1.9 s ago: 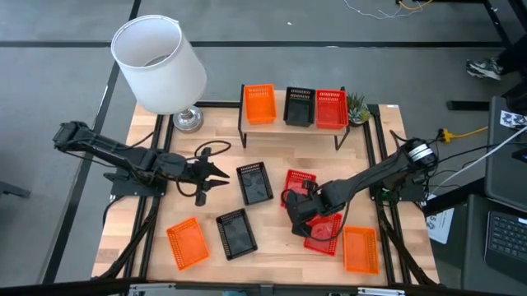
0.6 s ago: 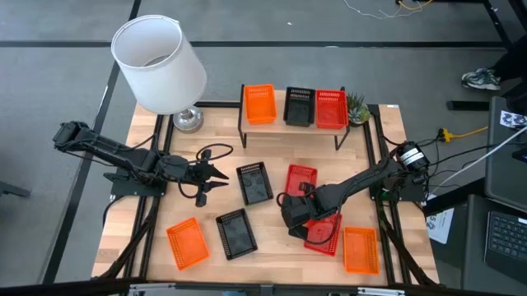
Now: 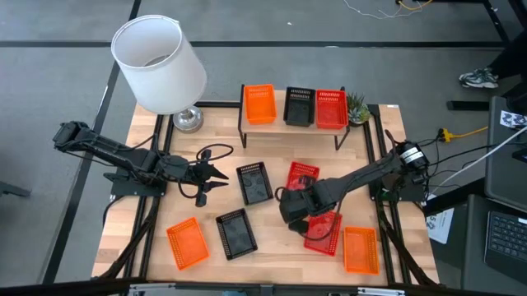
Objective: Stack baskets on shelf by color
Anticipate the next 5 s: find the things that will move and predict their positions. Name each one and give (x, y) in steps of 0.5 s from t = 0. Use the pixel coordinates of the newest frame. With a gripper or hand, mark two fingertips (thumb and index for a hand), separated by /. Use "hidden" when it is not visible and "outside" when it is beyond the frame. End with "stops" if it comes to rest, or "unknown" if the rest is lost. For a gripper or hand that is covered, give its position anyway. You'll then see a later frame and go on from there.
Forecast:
red plastic basket: (301, 183) (301, 183) (301, 182) (297, 181) (297, 172) (309, 143) (323, 102) (342, 93) (335, 99) (333, 103) (332, 107)
robot's right gripper: (294, 205)/(295, 201) (295, 200)/(299, 189) (296, 204)/(300, 193) (296, 199)/(296, 198) (300, 198)/(300, 198) (306, 170)/(306, 170) (317, 115)/(317, 115) (343, 114)/(343, 114) (336, 118)/(336, 118) stops

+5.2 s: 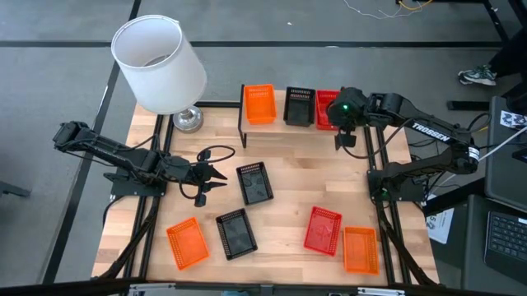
red plastic basket: (323, 230) (323, 230) (323, 230) (323, 230) (323, 230) (323, 230) (323, 230) (323, 230) (326, 229) (324, 213) (329, 163)
robot's right gripper: (336, 121)/(337, 116) (334, 120)/(336, 112) (332, 152)/(333, 146) (330, 211)/(332, 206) (320, 256)/(319, 251) (320, 258)/(323, 252) (316, 267)/(322, 256) (319, 261)/(325, 250) (320, 255)/(326, 246) (319, 243)/(319, 242) (301, 194)/(301, 194)

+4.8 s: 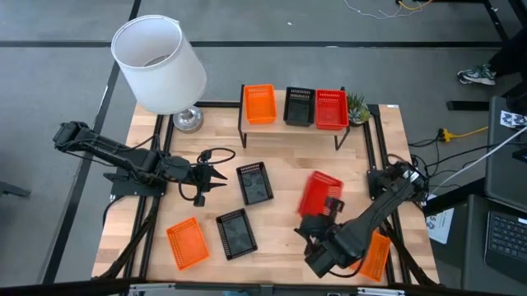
red plastic basket: (320, 197) (338, 124) (349, 69) (349, 80) (345, 91) (338, 94) (336, 100) (333, 106) stops
robot's right gripper: (315, 220)/(315, 220) (306, 154)/(306, 154) (343, 95)/(343, 95) (345, 107)/(345, 107) (341, 117)/(341, 117) (339, 118)/(339, 118) (338, 121)/(338, 118) (339, 121)/(341, 114) (339, 125)/(340, 118) (326, 124)/(327, 117) (298, 98)/(301, 91)

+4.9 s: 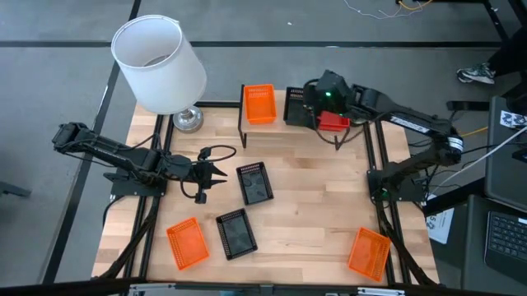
human hand: outside outside (317, 294)/(327, 280) (312, 294)/(322, 280) (311, 294)/(320, 286) (312, 294)/(321, 284) (296, 292)/(303, 275) (294, 294)/(301, 282) (294, 294)/(301, 289) outside outside
robot's right gripper: (303, 100)/(307, 92) (295, 101)/(298, 94) (291, 103)/(293, 96) (287, 103)/(289, 96) (287, 109)/(289, 103) (288, 98)/(290, 91) (269, 89)/(271, 82) (271, 99)/(272, 92) (271, 109)/(272, 102) (269, 117)/(270, 110) (270, 117)/(271, 110)

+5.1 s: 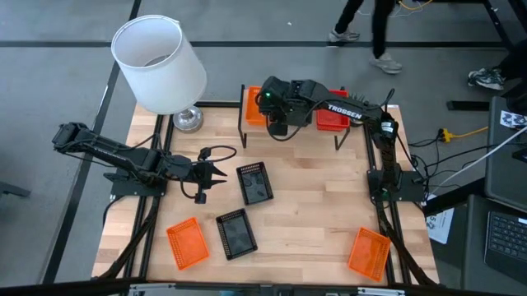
robot's right gripper: (271, 115)/(272, 108) (272, 116)/(273, 109) (274, 110)/(275, 102) (293, 108)/(295, 101) (293, 113)/(295, 106) (290, 119)/(292, 112) (292, 122)/(293, 115) (288, 123)/(289, 117) (288, 119)/(289, 112) (295, 124)/(297, 117) (317, 170)/(316, 162)

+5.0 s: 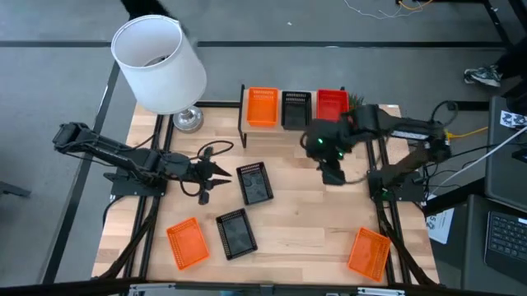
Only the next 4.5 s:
orange plastic basket: (188, 243) (188, 243) (188, 243) (188, 243) (201, 234) (238, 217) (246, 212) stops
black plastic basket: (254, 183) (278, 176) (302, 169) (311, 166) stops
black plastic basket: (236, 234) (236, 234) (236, 234) (236, 234) (238, 234) (267, 230) (274, 229) stops
robot's left gripper: (232, 177)/(232, 181) (228, 192)/(229, 196) (253, 197)/(253, 200) (193, 230)/(194, 234) (210, 227)/(211, 231) (260, 203)/(260, 207) (228, 199)/(227, 203) (219, 180)/(219, 184) stops
robot's right gripper: (317, 170)/(316, 162) (329, 191)/(328, 183) (327, 193)/(326, 185) (328, 193)/(326, 185) (328, 195)/(327, 187) (328, 195)/(327, 188) (328, 190)/(328, 182) (322, 186)/(322, 178) (330, 183)/(328, 176) (328, 183)/(326, 176)

